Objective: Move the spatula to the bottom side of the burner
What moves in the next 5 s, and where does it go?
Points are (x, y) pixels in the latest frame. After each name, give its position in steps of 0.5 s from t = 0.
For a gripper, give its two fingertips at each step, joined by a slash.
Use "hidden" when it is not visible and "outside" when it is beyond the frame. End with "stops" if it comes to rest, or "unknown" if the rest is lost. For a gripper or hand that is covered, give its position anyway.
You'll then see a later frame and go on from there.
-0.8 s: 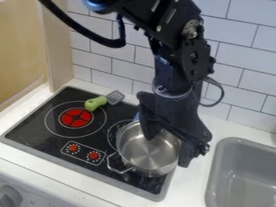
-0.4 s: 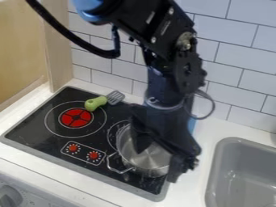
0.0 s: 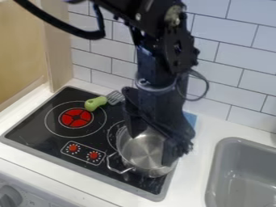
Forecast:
spatula with green handle: (105, 101) (105, 101) (105, 101) (105, 101) (105, 101) (105, 101) (104, 100) (103, 99) (100, 100) (93, 104) (69, 112)
black robot gripper: (133, 137)/(166, 166) (107, 107)/(140, 126) (100, 93)/(130, 108) (91, 88)/(118, 101) (78, 90)/(103, 103) (77, 95)/(100, 108) (82, 100)/(96, 109) (84, 103)/(94, 109) (82, 106)/(95, 113) (75, 112)/(92, 119) (53, 127)/(77, 130)

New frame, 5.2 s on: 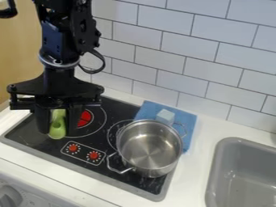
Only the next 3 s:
spatula with green handle: (60, 115) (49, 113) (47, 116) (48, 118) stops
black robot gripper: (44, 133)/(71, 135) (37, 131)/(61, 128) (40, 133)/(61, 128) (43, 134)/(63, 127) (41, 137)/(67, 127) (35, 135)/(68, 123) (29, 120)/(65, 108)

